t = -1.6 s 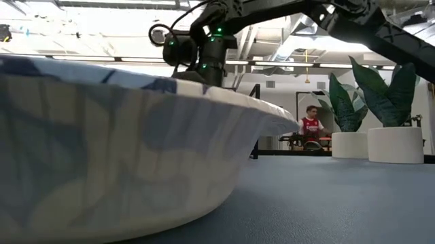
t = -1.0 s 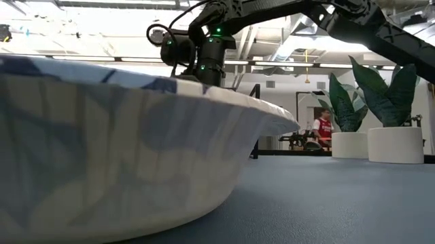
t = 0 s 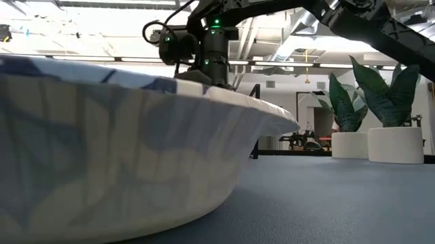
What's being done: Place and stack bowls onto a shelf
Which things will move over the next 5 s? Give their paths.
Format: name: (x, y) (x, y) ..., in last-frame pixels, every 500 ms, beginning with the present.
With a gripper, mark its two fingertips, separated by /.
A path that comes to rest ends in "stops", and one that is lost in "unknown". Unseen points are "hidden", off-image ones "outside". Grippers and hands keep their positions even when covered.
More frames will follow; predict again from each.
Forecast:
blue patterned paper bowl: hidden hidden hidden hidden hidden hidden hidden (215, 57) (219, 54) (205, 72) (205, 91)
robot's right gripper: (207, 137)/(220, 140) (211, 145)/(221, 145) (221, 153)/(231, 153) (214, 130)/(228, 132) (220, 151)/(234, 151) (219, 149)/(223, 150) (226, 103)/(227, 103) (238, 64)/(239, 64) (237, 60)/(237, 60) (224, 80)/(224, 80) (230, 98)/(230, 98)

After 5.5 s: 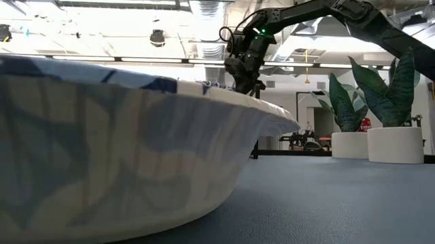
blue patterned paper bowl: (112, 146) (112, 146) (112, 146) (112, 146) (112, 146) (112, 146) (112, 146) (112, 146) (111, 146) (105, 143) (98, 140)
robot's right gripper: (234, 101)/(234, 101) (235, 104)/(235, 104) (234, 110)/(235, 111) (238, 111)/(242, 112) (234, 101)/(240, 103) (235, 43)/(242, 51) (241, 21)/(256, 33) (232, 28)/(255, 48) (226, 45)/(259, 76) (219, 101)/(256, 141) (191, 111)/(226, 153)

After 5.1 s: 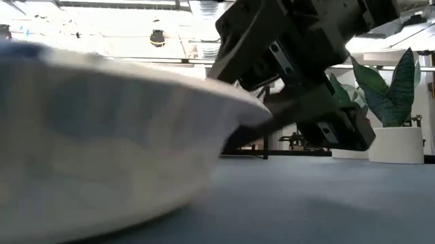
blue patterned paper bowl: (97, 139) (89, 104) (113, 33) (154, 14) (192, 45) (217, 71) (224, 90) (227, 97) stops
robot's right gripper: (190, 108)/(220, 145) (187, 90)/(196, 105) (164, 40)/(170, 53) (202, 11)/(203, 17) (232, 41)/(234, 44) (237, 64)/(239, 66) (242, 90)/(243, 91) (245, 88)/(245, 89) (242, 87)/(242, 88) stops

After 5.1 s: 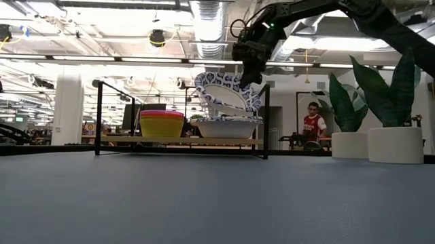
blue patterned paper bowl: (228, 95) (228, 95) (229, 96) (230, 102) (229, 114) (227, 125) stops
robot's right gripper: (239, 87)/(239, 88) (235, 90)/(235, 90) (239, 89)/(240, 89) (243, 93)/(243, 94) (242, 95)/(243, 98) (238, 91)/(241, 95) (245, 17)/(244, 29) outside outside outside outside

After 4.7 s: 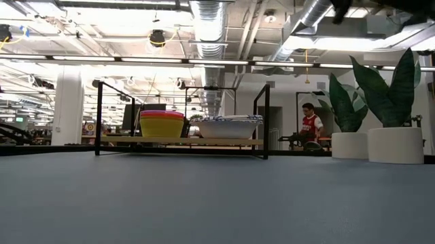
robot's left gripper: outside outside outside (74, 9)/outside (54, 33)/outside (89, 51)/(62, 30) (107, 61)/(90, 45) (109, 66)/(95, 49) stops
robot's right gripper: outside outside outside (353, 3)/(342, 23) (342, 30)/(334, 43) (339, 54)/(331, 65) (339, 64)/(331, 72) stops

